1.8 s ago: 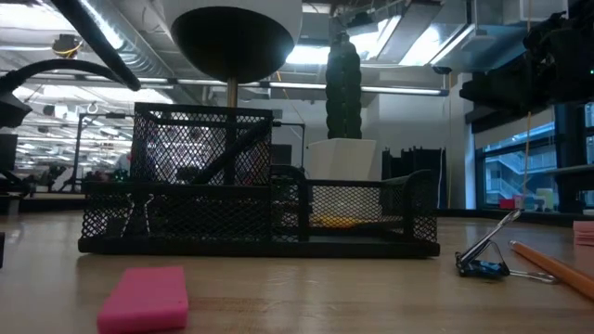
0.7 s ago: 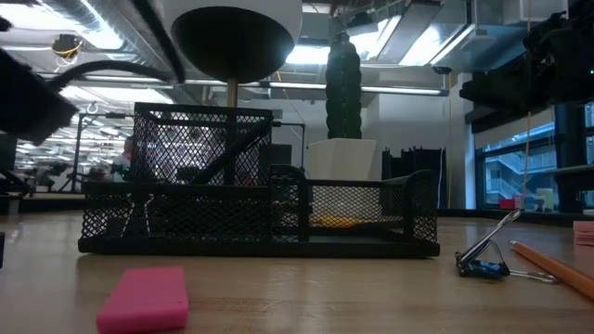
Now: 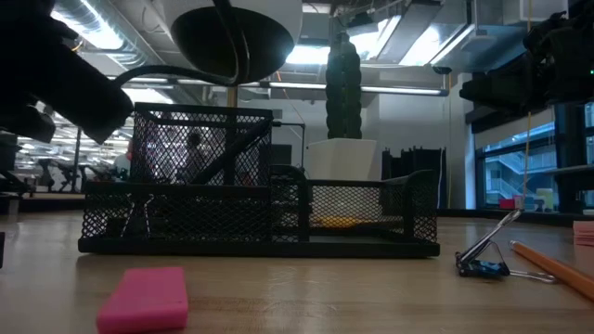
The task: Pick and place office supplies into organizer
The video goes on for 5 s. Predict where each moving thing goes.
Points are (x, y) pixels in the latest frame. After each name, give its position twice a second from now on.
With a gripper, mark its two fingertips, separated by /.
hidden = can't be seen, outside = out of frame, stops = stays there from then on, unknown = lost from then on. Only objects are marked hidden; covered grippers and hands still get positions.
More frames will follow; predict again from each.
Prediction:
black mesh desk organizer: (252, 195) (257, 195) (261, 195) (265, 196) stops
robot's left gripper: outside outside outside outside outside outside outside outside outside (48, 122)/(48, 121) outside

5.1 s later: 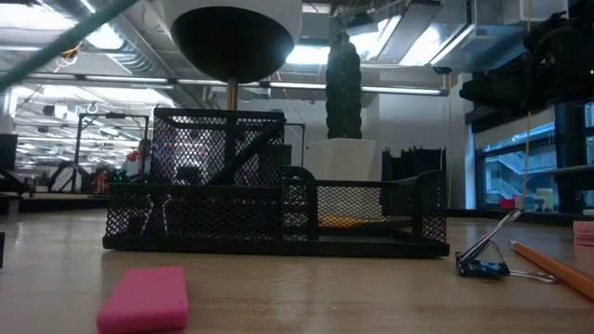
green pencil: (65, 42) (184, 34) (242, 42) (241, 88) (238, 126) (241, 134) (241, 148) (240, 156) stops
robot's left gripper: outside outside outside (307, 5)/(307, 5) (304, 52)/(305, 48) (301, 54)/(302, 43) (287, 15)/outside outside (102, 71)/(66, 50) (37, 134)/(4, 127) (83, 138)/(62, 116)

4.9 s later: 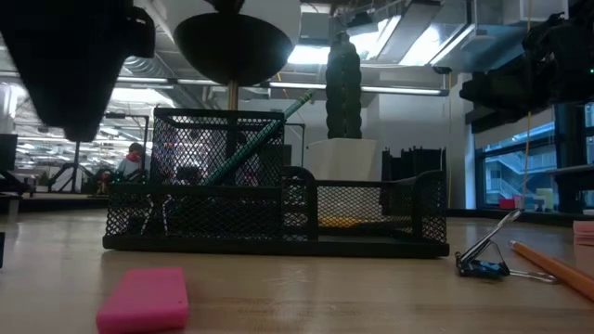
black binder clip: (1, 250) (1, 250) (1, 250) (2, 248) (57, 213) (125, 171) (193, 129) (200, 154) (190, 182) (185, 189) (189, 197)
robot's left gripper: (79, 140)/(57, 126) (16, 174)/outside outside outside outside outside (204, 90)/(204, 90) (200, 157)/(200, 157) (194, 169)/(194, 169) (186, 170)/(186, 170) (189, 169)/(186, 171)

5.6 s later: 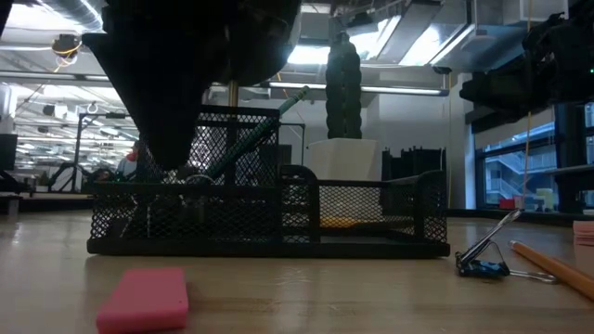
black binder clip: (193, 206) (198, 224) stops
pink eraser: (146, 300) (146, 300) (146, 300) (146, 300) (146, 300) (164, 300) (169, 300) (170, 300) (170, 300) (170, 300) (175, 287)
robot's left gripper: (180, 166)/(172, 169) (205, 125)/(198, 122) (276, 33)/(239, 23) outside (250, 185)/(108, 203) (255, 261)/(121, 302) (312, 239)/(202, 282) (298, 242)/(193, 281) (256, 259)/(139, 294) (219, 274)/(95, 302) (203, 299)/(112, 322)

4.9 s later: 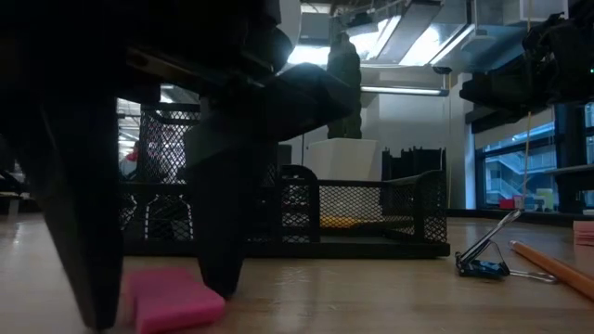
pink eraser: (171, 300) (190, 238) (209, 176) (221, 138) (206, 188) (212, 213) (210, 220) (211, 222) (215, 226) stops
robot's left gripper: (205, 299)/(95, 325) (188, 297)/(157, 306) (194, 201)/(176, 202) (235, 135)/(227, 135) (219, 175)/(215, 177) (221, 175)/(215, 178) (219, 137)/(213, 135) (159, 39)/(152, 37) outside (132, 14)/(132, 9) (123, 87)/(119, 82)
robot's right gripper: (463, 90)/(460, 96) (463, 90)/(460, 96) (463, 90)/(460, 96) (463, 90)/(460, 96) (463, 90)/(460, 96) (463, 90)/(460, 96) (463, 90)/(460, 96) (463, 90)/(460, 97) (464, 89)/(461, 96) (463, 84)/(460, 92) (481, 65)/(471, 75)

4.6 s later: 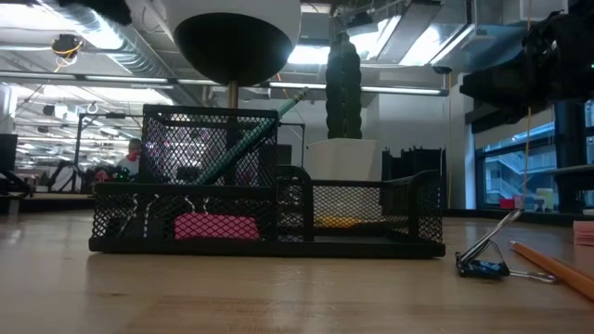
robot's left gripper: (132, 23)/(130, 16) (117, 107)/(114, 103) (118, 115)/(117, 114) (135, 90)/(135, 90) (144, 63)/(144, 63) (151, 69)/(151, 68) (158, 90)/(158, 90) (158, 97)/(158, 97) stops
robot's right gripper: (463, 84)/(460, 92) (484, 61)/(473, 71) (476, 53)/(468, 63) (469, 57)/(464, 66) (465, 77)/(460, 85) (464, 80)/(460, 84) (466, 58)/(462, 62) (421, 63)/(414, 64) (452, 52)/(424, 54) (502, 184)/(459, 172) (531, 219)/(477, 201)

